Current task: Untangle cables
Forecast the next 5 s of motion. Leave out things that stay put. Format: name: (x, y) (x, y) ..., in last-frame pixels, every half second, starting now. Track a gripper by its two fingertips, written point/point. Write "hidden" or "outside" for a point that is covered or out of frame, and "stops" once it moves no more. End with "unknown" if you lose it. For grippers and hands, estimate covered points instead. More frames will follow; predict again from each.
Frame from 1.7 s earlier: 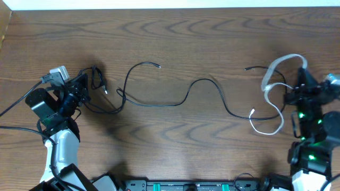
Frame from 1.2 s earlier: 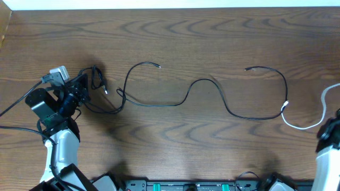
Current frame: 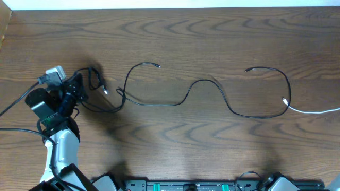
white cable: (325, 111) (321, 111) (317, 109) (314, 107) hidden hidden hidden hidden hidden hidden hidden
long black cable: (188, 93) (173, 95) (158, 97) (156, 99) (166, 93) (179, 91) (191, 88) (198, 88) (203, 88) stops
short black cable: (112, 88) (89, 95) (68, 105) (63, 110) (80, 94) (94, 86) (108, 77) (120, 78) (130, 79) stops
robot's left gripper: (78, 73)/(79, 73) (39, 75)/(39, 74) outside outside (43, 85)/(44, 85) (82, 71)/(83, 70) (116, 70)/(117, 70) (129, 71)/(129, 71) (144, 78)/(145, 78) stops
robot's right gripper: outside outside outside outside outside outside outside outside outside (323, 129)/(335, 143) (331, 128)/outside

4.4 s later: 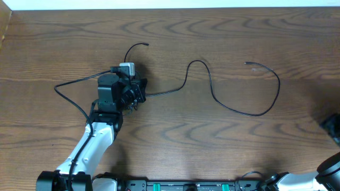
long black cable: (205, 88) (205, 88) (205, 88) (205, 87) (205, 87) (206, 87) (208, 87) (213, 86) (217, 86) stops
short black cable: (132, 80) (132, 80) (132, 80) (133, 79) (134, 78) (135, 78) (142, 78) (158, 78) (171, 77) (171, 78) (171, 81)
robot's left gripper: (145, 79)/(146, 79) (145, 80)/(146, 80) (145, 80)/(146, 80) (145, 80)/(146, 80) (145, 75)/(146, 75) (145, 78)/(146, 78) (153, 74)/(153, 74) (167, 71)/(168, 72) (170, 74)/(171, 75) (170, 75)/(171, 76) (172, 79)/(172, 80)
robot's right gripper: (324, 125)/(337, 139) (329, 129)/outside (339, 125)/outside outside outside outside (336, 97)/outside (277, 64)/(293, 72) (213, 80)/(231, 69) (196, 92)/(210, 74) (191, 81)/(206, 63)

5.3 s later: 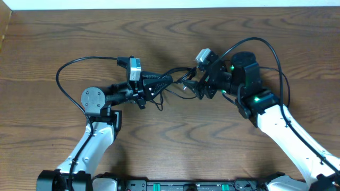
short black cable: (171, 81) (171, 80) (175, 83) (180, 86) (179, 86) (176, 86) (175, 86) stops
robot's left gripper: (172, 79)/(172, 80) (172, 79)/(172, 80) (171, 72)/(175, 95) (168, 74)/(175, 95) (170, 77)/(173, 109) (167, 69)/(173, 96) (167, 72)/(171, 84) (172, 79)/(172, 80) (172, 70)/(179, 94) (175, 78)/(177, 86) (176, 82)/(176, 83)
robot's right gripper: (183, 81)/(196, 63) (188, 70)/(188, 70) (198, 79)/(198, 79) (209, 81)/(209, 81) (207, 75)/(207, 75) (194, 78)/(194, 78) (194, 80)/(194, 80) (194, 80)/(194, 80) (195, 80)/(195, 80) (195, 84)/(195, 84) (194, 85)/(194, 85)

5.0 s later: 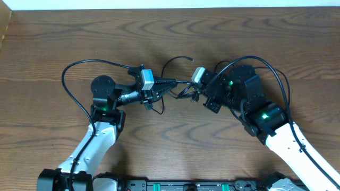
robot's left gripper: (176, 82)/(176, 83) (175, 79)/(175, 80) (171, 71)/(171, 72) (170, 71)/(171, 72) (171, 72)/(172, 72) (176, 74)/(177, 75) (176, 74)/(177, 75) (176, 74)/(177, 75) (186, 86)/(186, 87) (187, 84)/(190, 96) (185, 85)/(190, 99)
robot's right gripper: (194, 85)/(194, 85) (188, 100)/(202, 77) (196, 94)/(218, 76) (188, 81)/(208, 78) (182, 72)/(196, 81) (181, 74)/(192, 82) (184, 76)/(196, 86) (188, 78)/(196, 85) (190, 79)/(193, 81) (192, 79)/(192, 79) (191, 76)/(191, 76)

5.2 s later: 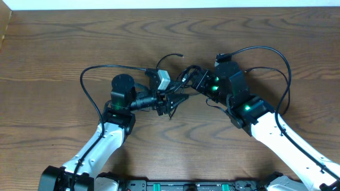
short black cable: (175, 83) (171, 75) (172, 75) (174, 77) (175, 79) (176, 81) (174, 76) (172, 75) stops
robot's left gripper: (184, 85)/(188, 95) (183, 84)/(184, 85) (181, 81)/(182, 82) (181, 81)/(182, 82) (180, 79)/(183, 83) (178, 77)/(184, 85) (184, 83)/(192, 98) (189, 88)/(193, 98) (189, 88)/(192, 95) (190, 91)/(190, 91) (184, 82)/(185, 82)
robot's right gripper: (191, 75)/(191, 75) (193, 77)/(193, 77) (204, 88)/(204, 88) (206, 88)/(206, 88) (206, 88)/(206, 88) (207, 87)/(207, 87) (206, 71)/(206, 71) (199, 74)/(199, 74) (196, 75)/(196, 75) (196, 75)/(196, 75) (201, 86)/(201, 86)

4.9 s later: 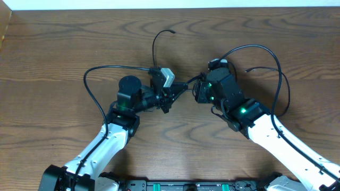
long black cable: (222, 87) (221, 87) (216, 88) (215, 88) (213, 88) (211, 88) stops
short black cable: (171, 74) (171, 74) (161, 76) (161, 76) (159, 76) (157, 76) (155, 77) (154, 78) stops
robot's left gripper: (187, 85)/(187, 86) (172, 77)/(173, 77) (148, 74)/(148, 74) (140, 75)/(141, 75) (139, 76)/(140, 77) (138, 82)/(138, 82) (133, 89)/(142, 89) (126, 90)/(135, 89) (124, 90)/(134, 88) (139, 91)/(148, 89) (142, 90)/(150, 88)
robot's right gripper: (200, 83)/(200, 83) (202, 89)/(202, 89) (200, 89)/(200, 89) (204, 88)/(204, 88) (203, 88)/(206, 88) (197, 86)/(215, 90) (196, 87)/(215, 91) (195, 90)/(214, 93) (194, 91)/(214, 94) (194, 91)/(214, 94) (181, 93)/(203, 91)

